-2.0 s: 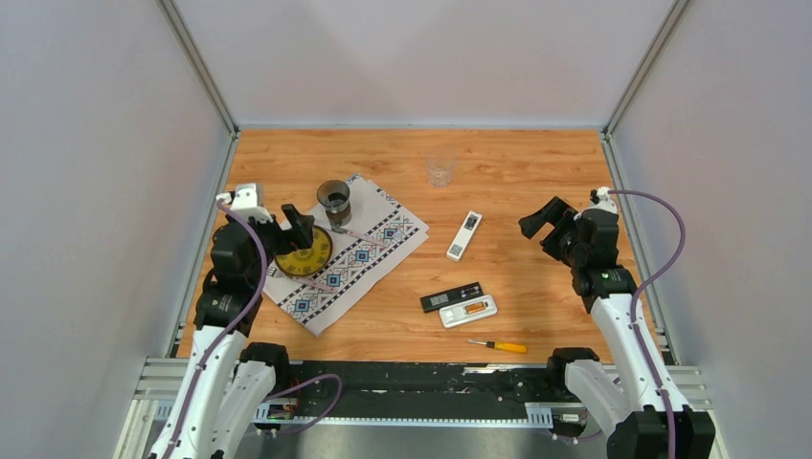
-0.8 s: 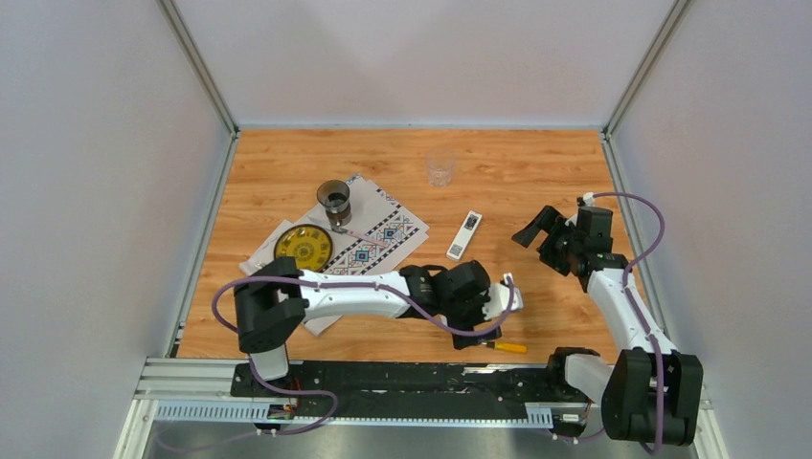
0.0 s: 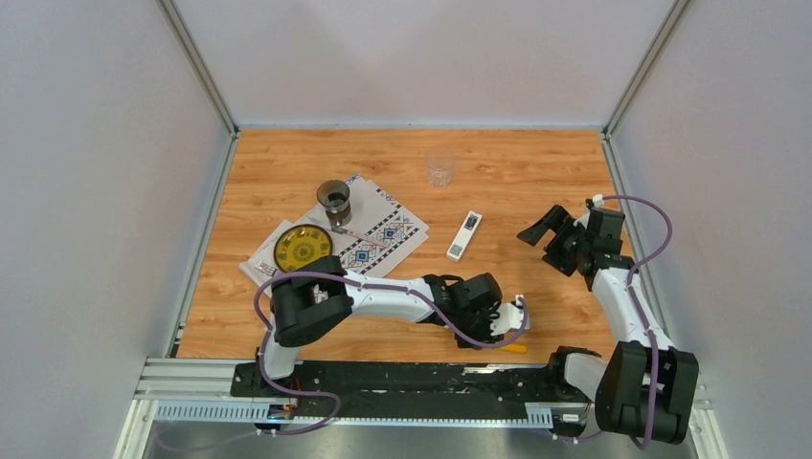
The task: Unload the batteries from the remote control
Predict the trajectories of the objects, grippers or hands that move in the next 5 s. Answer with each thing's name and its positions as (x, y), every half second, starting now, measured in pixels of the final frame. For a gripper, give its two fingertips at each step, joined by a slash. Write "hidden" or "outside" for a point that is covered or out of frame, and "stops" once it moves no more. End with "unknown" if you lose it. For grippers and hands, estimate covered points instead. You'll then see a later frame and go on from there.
yellow-handled screwdriver: (499, 345) (486, 339) (455, 297) (418, 249) (406, 251) (406, 256) (420, 250) (428, 251) (427, 252) (416, 259) (420, 268)
robot's left gripper: (480, 341)/(480, 349) (473, 342)/(473, 342) (452, 299)/(452, 299) (415, 272)/(415, 272) (398, 270)/(398, 270) (402, 274)/(402, 274) (396, 240)/(410, 268) (428, 245)/(437, 258) (439, 253)/(439, 253) (427, 262)/(427, 264) (431, 274)/(431, 276)
robot's right gripper: (520, 234)/(544, 255) (522, 232)/(546, 253) (510, 215)/(529, 227) (446, 233)/(460, 230) (418, 244)/(423, 229) (411, 232)/(412, 231) (422, 220)/(425, 220) (430, 227)/(433, 227) (424, 223)/(451, 221) (445, 245)/(456, 216) (431, 262)/(423, 234)

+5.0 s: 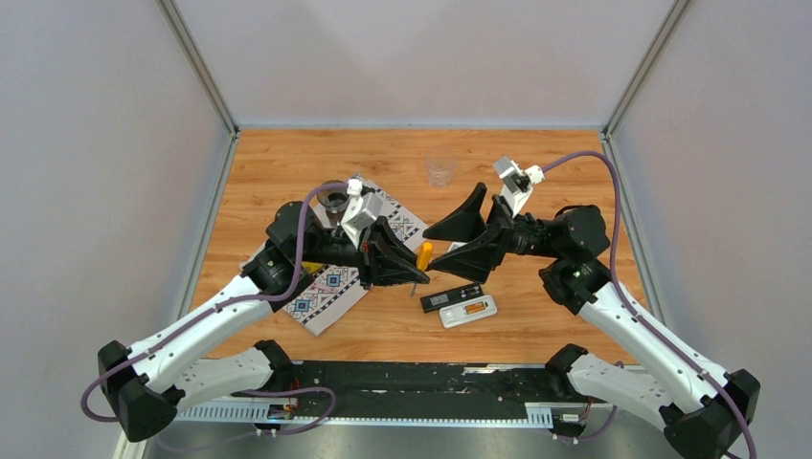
yellow-handled screwdriver: (420, 268) (421, 272) (422, 256) (434, 247) (455, 249) (485, 246) (492, 250) (494, 251) stops
robot's left gripper: (430, 273)/(430, 276) (432, 279)/(431, 281) (422, 257)/(424, 285) (404, 247)/(417, 271) (399, 251)/(415, 272) (400, 263)/(418, 281) (427, 288)/(443, 309) (427, 291)/(440, 314) (444, 301)/(455, 324) (450, 312)/(459, 332) (454, 307)/(464, 327)
robot's right gripper: (431, 261)/(424, 232) (423, 255)/(422, 253) (418, 241)/(418, 239) (438, 221)/(440, 220) (457, 222)/(460, 222) (489, 226)/(493, 225) (499, 230)/(502, 229) (499, 230)/(502, 230) (499, 234)/(502, 234) stops

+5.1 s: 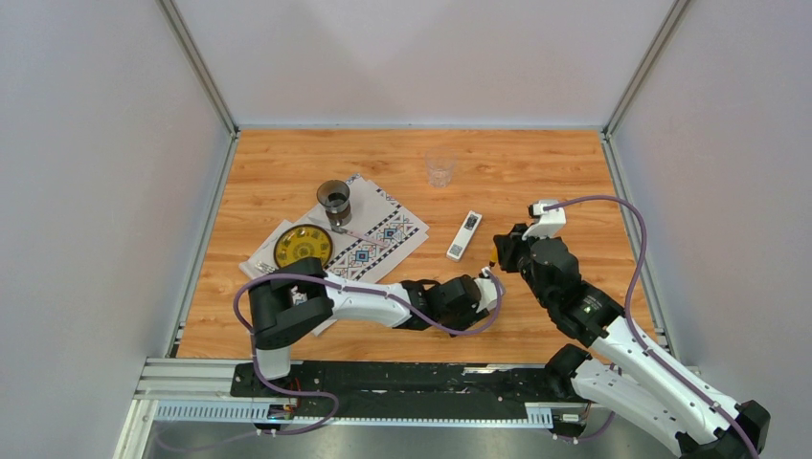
yellow-handled screwdriver: (492, 257) (484, 265) (466, 272) (462, 275) (458, 277) (457, 278) (458, 278) (457, 278) (457, 278) stops
robot's left gripper: (455, 305)/(465, 321) (432, 304)/(442, 320) (407, 307)/(423, 332) (421, 308)/(433, 327) stops
robot's right gripper: (498, 238)/(501, 238) (487, 243)/(490, 243) (468, 249)/(471, 248) (463, 252)/(466, 251) (460, 255)/(463, 254) (458, 259)/(460, 258) (460, 258)/(462, 257) (458, 257)/(460, 256) (457, 257)/(459, 256) (452, 261)/(454, 261) (454, 263)/(456, 263)

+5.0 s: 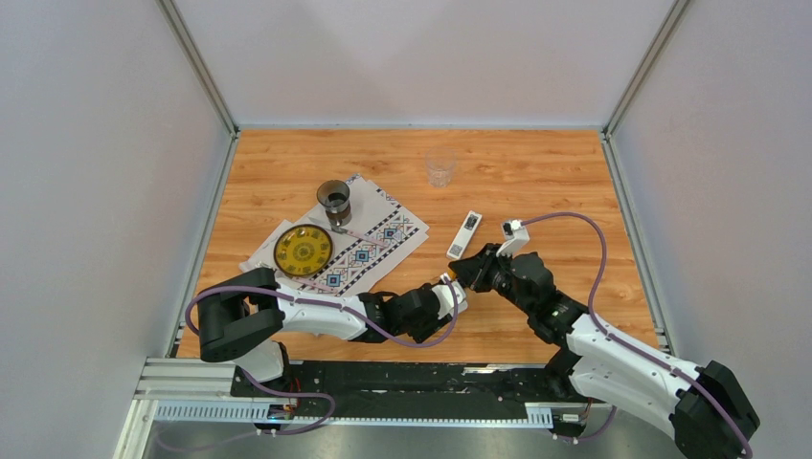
yellow-handled screwdriver: (450, 279) (460, 277) (461, 277) (456, 278) (445, 279) (447, 277) (463, 271) (486, 265) stops
white remote with open battery bay: (441, 313) (441, 313) (441, 313) (441, 313) (441, 313) (442, 313) (444, 313) hidden hidden (468, 321) (468, 321)
robot's left gripper: (423, 310)/(433, 326) (423, 310)/(433, 326) (424, 310)/(434, 325) (424, 310)/(434, 325) (424, 309)/(434, 325) (424, 309)/(434, 325) (427, 309)/(436, 325) (451, 312)/(458, 330) (443, 315)/(451, 338) (469, 335)/(469, 335) (456, 346)/(456, 346)
robot's right gripper: (452, 263)/(455, 263) (468, 256)/(471, 256) (467, 257)/(470, 257) (464, 257)/(467, 257) (447, 255)/(449, 255) (447, 257)/(450, 257) (473, 247)/(476, 248) (502, 242)/(505, 243) stops

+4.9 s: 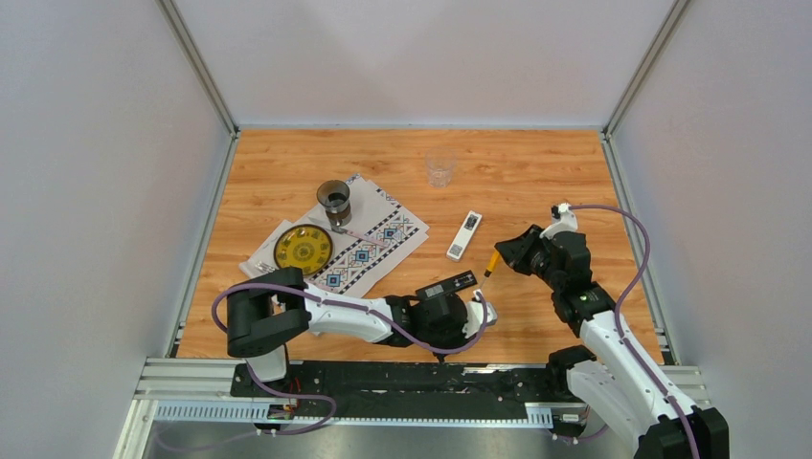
yellow-handled screwdriver: (488, 269) (488, 269) (488, 269) (488, 270) (486, 275) (483, 283) (488, 281) (490, 286) (481, 297) (480, 301) (475, 304)
robot's left gripper: (460, 351)/(460, 351) (450, 334)/(450, 334) (442, 312)/(442, 312) (454, 311)/(454, 311) (439, 318)/(439, 318) (440, 312)/(440, 312) (443, 300)/(443, 300) (453, 311)/(453, 311) (453, 315)/(453, 315) (454, 321)/(454, 321) (455, 326)/(455, 326)
robot's right gripper: (498, 245)/(501, 246) (498, 244)/(500, 245) (497, 245)/(500, 245) (497, 245)/(499, 246) (495, 245)/(498, 245) (486, 261)/(489, 261) (486, 255)/(489, 255) (504, 254)/(507, 254) (487, 275)/(490, 275) (483, 280)/(486, 281) (479, 279)/(482, 280)

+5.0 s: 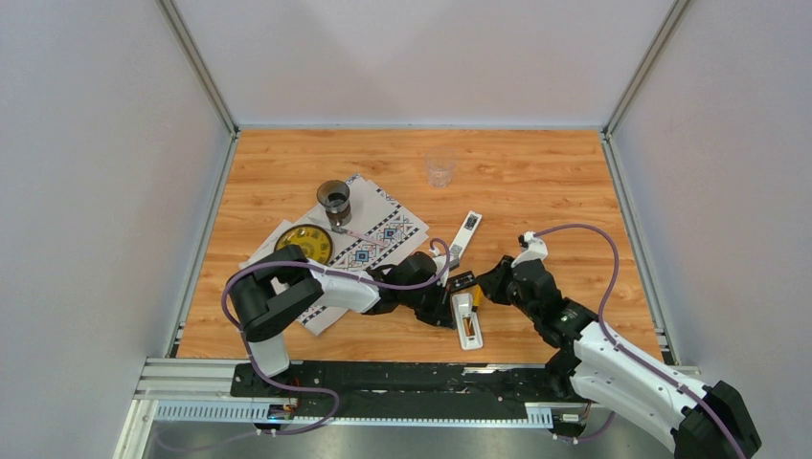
yellow-handled screwdriver: (475, 304) (473, 307) (472, 311) (472, 311) (474, 308) (479, 295) (483, 296) (481, 297) (475, 292) (462, 282) (437, 268)
robot's left gripper: (455, 326)/(455, 326) (456, 327)/(456, 327) (456, 327)/(456, 327) (456, 327)/(456, 327) (454, 327)/(454, 327) (454, 343)/(454, 343) (470, 342)/(470, 342) (464, 335)/(464, 335) (468, 298)/(482, 307) (468, 301)/(468, 301) (435, 284)/(435, 284)
robot's right gripper: (478, 279)/(481, 280) (475, 282)/(478, 282) (474, 285)/(477, 285) (475, 286)/(478, 287) (477, 284)/(480, 285) (481, 269)/(484, 269) (487, 269)/(490, 269) (489, 275)/(492, 275) (480, 266)/(483, 266) (473, 264)/(480, 264) (452, 255)/(476, 251)

